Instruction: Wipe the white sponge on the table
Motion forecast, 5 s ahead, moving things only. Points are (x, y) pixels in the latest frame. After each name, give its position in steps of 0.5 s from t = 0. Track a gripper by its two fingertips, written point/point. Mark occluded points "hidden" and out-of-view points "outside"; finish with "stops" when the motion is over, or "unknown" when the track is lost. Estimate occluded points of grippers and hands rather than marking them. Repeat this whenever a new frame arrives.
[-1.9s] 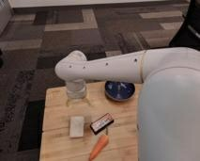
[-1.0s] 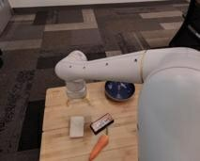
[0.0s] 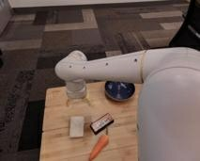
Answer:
white sponge: (77, 127) (77, 127) (77, 127) (77, 127) (77, 127) (77, 127) (75, 128) (74, 125) (75, 118) (81, 113) (90, 111)
robot's right gripper: (71, 106)/(90, 104) (71, 106)/(90, 104) (68, 107)/(87, 104) (61, 115)/(81, 110) (65, 121)/(85, 118) (66, 124)/(85, 120) (69, 125)/(82, 122) (75, 121)/(76, 121) (78, 110)/(79, 109) (78, 109)/(79, 109) (94, 107)/(95, 107)

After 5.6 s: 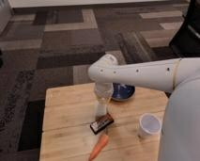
white sponge: (101, 108) (103, 104) (114, 95) (116, 91) (118, 88) (119, 85) (118, 86) (123, 88) (120, 89) (114, 88) (115, 82)
robot's right gripper: (104, 101)/(105, 101) (106, 97)/(108, 97) (118, 88)/(119, 88) (118, 87)/(120, 87) (122, 81)/(123, 81) (120, 79)/(122, 79) (116, 83)/(117, 82) (123, 83)/(125, 83) (127, 88)/(128, 88) (114, 83)/(115, 83) (116, 76)/(117, 76)

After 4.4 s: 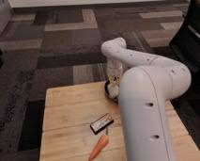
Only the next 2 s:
white sponge: (114, 90) (115, 83) (106, 85) (96, 88) (86, 91)
robot's right gripper: (115, 84)/(116, 84) (116, 77)/(118, 77) (109, 76)/(110, 75) (95, 81)/(96, 80) (84, 86)/(85, 84)

